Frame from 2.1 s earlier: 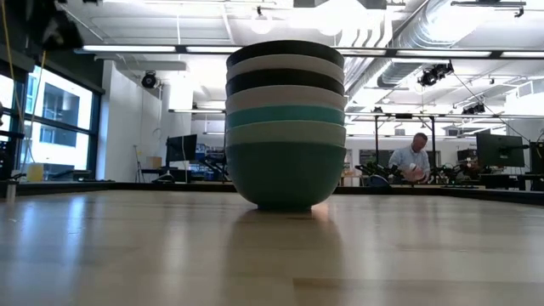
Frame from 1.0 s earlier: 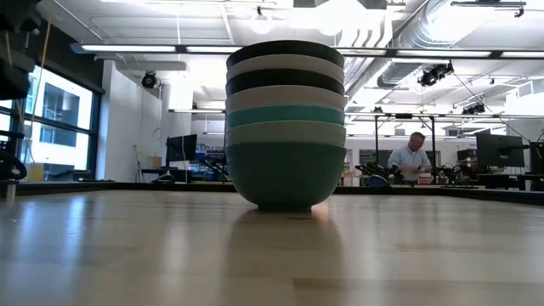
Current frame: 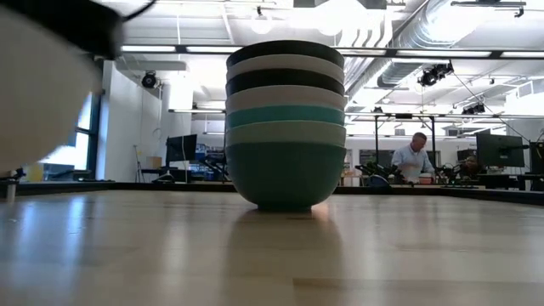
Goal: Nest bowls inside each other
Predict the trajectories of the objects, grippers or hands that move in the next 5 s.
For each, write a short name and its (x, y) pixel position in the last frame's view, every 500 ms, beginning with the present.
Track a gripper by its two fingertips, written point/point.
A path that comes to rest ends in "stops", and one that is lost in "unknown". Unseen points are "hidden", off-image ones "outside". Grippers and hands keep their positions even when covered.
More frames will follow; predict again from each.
white bowl: (4, 87) (109, 36) (199, 16) (254, 20) (276, 30) (281, 45) (286, 59) (289, 60) stops
robot's left gripper: (21, 106)/(21, 106) (126, 57)/(126, 57) (194, 25)/(194, 25) (247, 33)/(247, 33) (265, 35)/(265, 35) (271, 53)/(271, 53) (273, 74)/(273, 74) (276, 74)/(278, 70) (278, 22)/(279, 8) outside outside

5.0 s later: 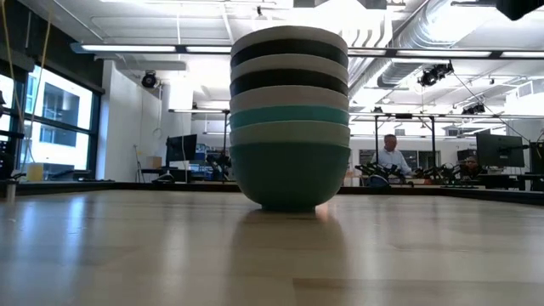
orange bowl: hidden hidden hidden hidden hidden hidden hidden hidden hidden (348, 0) (298, 1)
robot's right gripper: outside outside outside outside outside outside outside outside outside outside (337, 3)/(337, 3)

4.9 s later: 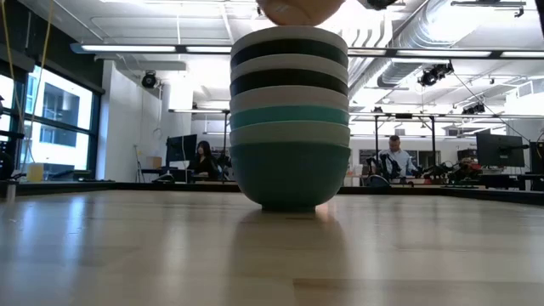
orange bowl: (300, 0) (291, 5) (286, 14) (287, 14) (287, 14) (290, 8) (293, 2) (298, 0) hidden (327, 10) (337, 20)
robot's right gripper: outside (329, 22)/(329, 22) (325, 34)/(325, 34) (326, 35)/(326, 35) (327, 33)/(327, 33) (328, 28)/(328, 28) (330, 15)/(330, 15) (331, 8)/(331, 8) outside (345, 26)/(345, 26) (355, 38)/(355, 38)

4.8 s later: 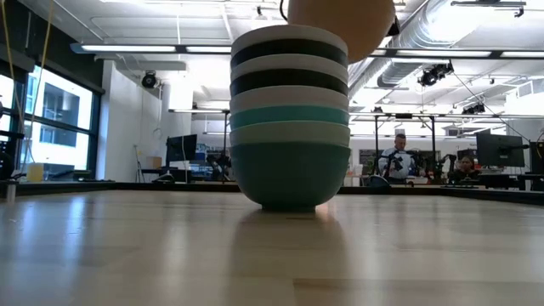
white bowl: (290, 62) (290, 62) (292, 61) (295, 60) (298, 59) stops
orange bowl: (342, 21) (330, 19) (303, 17) (303, 28) (303, 38) (303, 42) stops
robot's right gripper: (360, 39)/(360, 39) (350, 39)/(350, 39) (330, 34)/(330, 34) (317, 48)/(317, 48) (324, 66)/(324, 66) (330, 73)/(330, 73) (330, 70)/(330, 70) (326, 59)/(331, 68) outside/(297, 6) outside outside

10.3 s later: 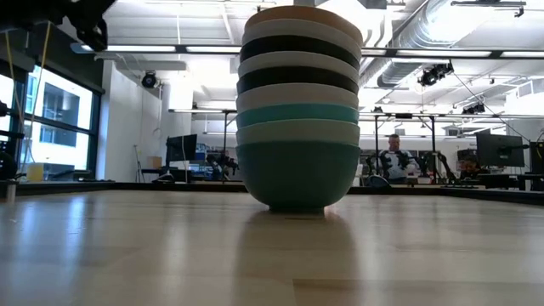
robot's left gripper: outside (129, 2)/outside (127, 10)/outside (132, 10)/outside (129, 30)/(114, 13) (138, 37)/(124, 25) (132, 23)/(115, 12) (143, 41)/(133, 30) (141, 60)/(130, 49) stops

